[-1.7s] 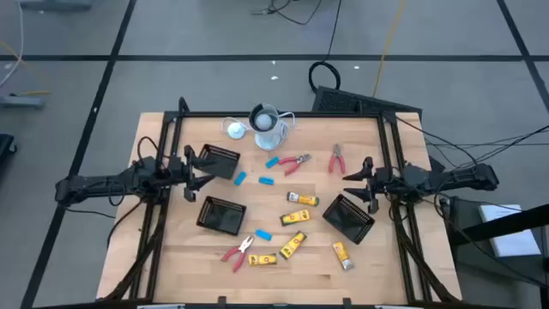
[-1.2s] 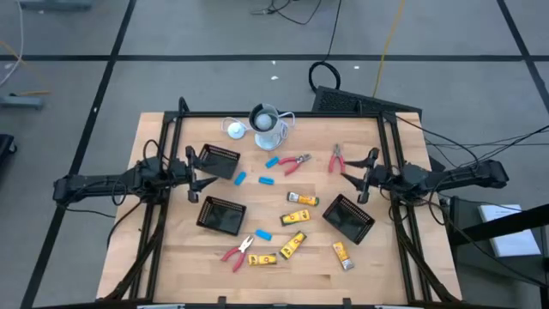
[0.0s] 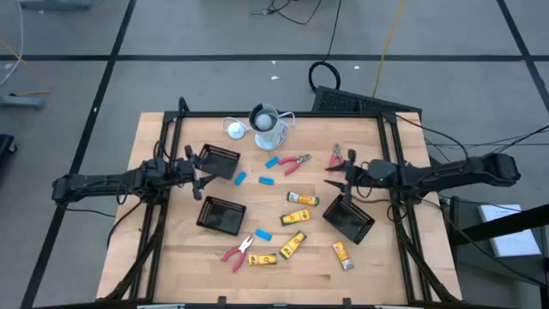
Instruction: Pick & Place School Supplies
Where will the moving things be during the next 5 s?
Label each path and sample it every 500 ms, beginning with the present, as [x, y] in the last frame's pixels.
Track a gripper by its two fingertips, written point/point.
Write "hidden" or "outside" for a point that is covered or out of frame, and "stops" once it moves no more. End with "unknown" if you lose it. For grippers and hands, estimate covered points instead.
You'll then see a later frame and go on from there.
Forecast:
red-handled pliers: [337, 160] hidden hidden [337, 160] [337, 160] [337, 160] [337, 160] [335, 161] [328, 168] [324, 171] [327, 176]
robot's right gripper: [323, 179]/[324, 169] [307, 179]/[307, 170] [334, 168]/[335, 159] [341, 163]/[344, 155] [336, 173]/[341, 165] [338, 171]/[343, 163] [341, 167]/[346, 158] [338, 169]/[342, 161] [335, 170]/[336, 169] [327, 165]/[327, 164] [333, 169]/[334, 168]

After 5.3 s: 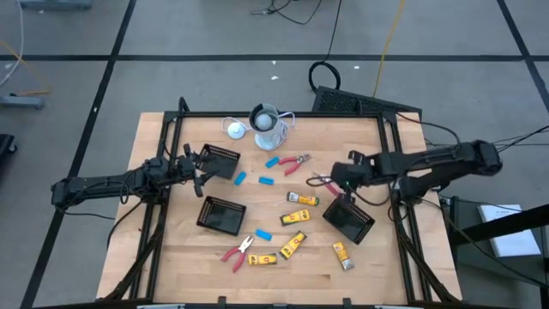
red-handled pliers: [330, 184] [331, 197] [333, 211] [326, 222] [292, 220] [269, 209] [261, 202] [260, 199] stops
robot's left gripper: [218, 158]/[221, 170] [218, 159]/[221, 171] [218, 159]/[221, 171] [218, 159]/[221, 171] [219, 161]/[222, 173] [223, 173]/[220, 186] [250, 184]/[247, 198] [258, 192]/[253, 206] [258, 192]/[254, 207] [259, 190]/[254, 204] [267, 191]/[265, 201]
robot's right gripper: [338, 182]/[338, 180] [352, 208]/[352, 206] [352, 221]/[353, 219] [335, 221]/[335, 219] [294, 216]/[294, 214] [270, 206]/[269, 204] [260, 196]/[260, 194] [260, 195]/[260, 193] [260, 188]/[260, 186] stops

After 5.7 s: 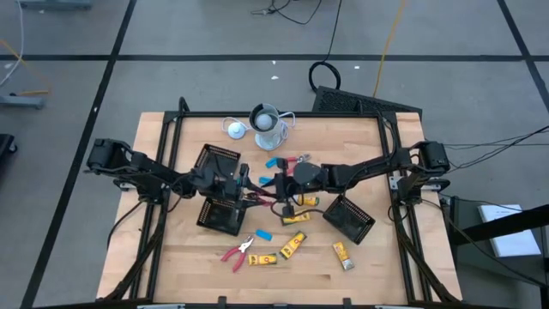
red-handled pliers: [259, 198] [247, 200] [231, 206] [221, 211] [219, 214] [220, 214] [222, 215] stops
robot's left gripper: [267, 195]/[266, 204] [260, 196]/[258, 205] [242, 201]/[242, 209] [232, 207]/[232, 215] [230, 210]/[230, 212] [232, 206]/[232, 208] [235, 206]/[235, 208] [234, 205]/[234, 206] [234, 204]/[234, 205] [233, 207]/[233, 215] [228, 189]/[232, 202]
robot's right gripper: [261, 191]/[261, 184] [267, 186]/[267, 172] [278, 203]/[277, 191] [287, 206]/[286, 193] stops

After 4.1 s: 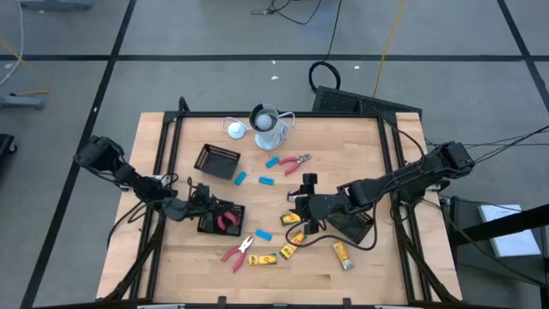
red-handled pliers: [294, 163] [294, 163] [294, 163] [294, 163] [294, 163] [294, 163] [294, 163] [294, 163] [294, 164] [290, 169] [280, 182]
robot's left gripper: [234, 205]/[234, 206] [233, 204]/[234, 215] [227, 186]/[231, 198] [223, 183]/[226, 190] [222, 181]/[223, 182] [221, 186]/[221, 186] [225, 175]/[227, 180] [226, 162]/[231, 174] stops
robot's right gripper: [289, 208]/[289, 195] [289, 208]/[289, 195] [289, 208]/[289, 195] [282, 215]/[281, 202] [283, 215]/[282, 203] [283, 215]/[282, 203] [288, 188]/[288, 176] [292, 175]/[291, 164] [287, 179]/[286, 169] [288, 174]/[288, 173] [281, 179]/[281, 177]

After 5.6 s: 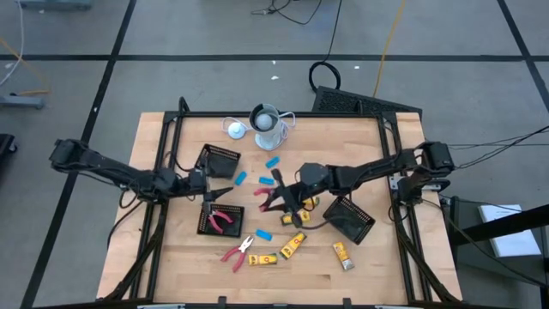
red-handled pliers: [269, 197] [267, 195] [266, 195] [266, 195] [266, 194] [265, 193] [255, 196] [239, 205] [226, 215] [222, 218] [219, 218]
robot's left gripper: [233, 176]/[234, 188] [250, 182]/[249, 194] [257, 184]/[256, 197] [258, 183]/[257, 195] [262, 183]/[261, 194] [263, 186]/[263, 190] [262, 189]/[262, 192] [240, 197]/[240, 200] [230, 206]/[230, 209] [227, 208]/[227, 211] [223, 210]/[223, 213]
robot's right gripper: [260, 208]/[260, 206] [259, 207]/[258, 205] [258, 207]/[258, 206] [258, 207]/[257, 205] [258, 207]/[257, 205] [258, 206]/[257, 205] [260, 205]/[257, 194] [271, 210]/[268, 198] [281, 208]/[280, 199] [283, 210]/[282, 201] [284, 212]/[282, 203]

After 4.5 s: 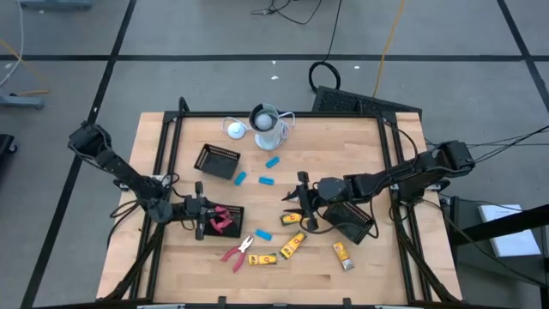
robot's left gripper: [227, 208]/[227, 211] [223, 210]/[223, 213] [220, 208]/[220, 220] [219, 201]/[220, 214] [221, 218]/[222, 234] [220, 249]/[220, 263] [222, 269]/[221, 283] [229, 258]/[232, 271] [230, 255]/[233, 268] [229, 250]/[232, 263] [230, 245]/[232, 259]
robot's right gripper: [283, 210]/[282, 201] [284, 212]/[282, 203] [284, 212]/[282, 203] [285, 219]/[283, 210] [293, 224]/[290, 215] [295, 230]/[293, 220] [299, 238]/[297, 228] stops

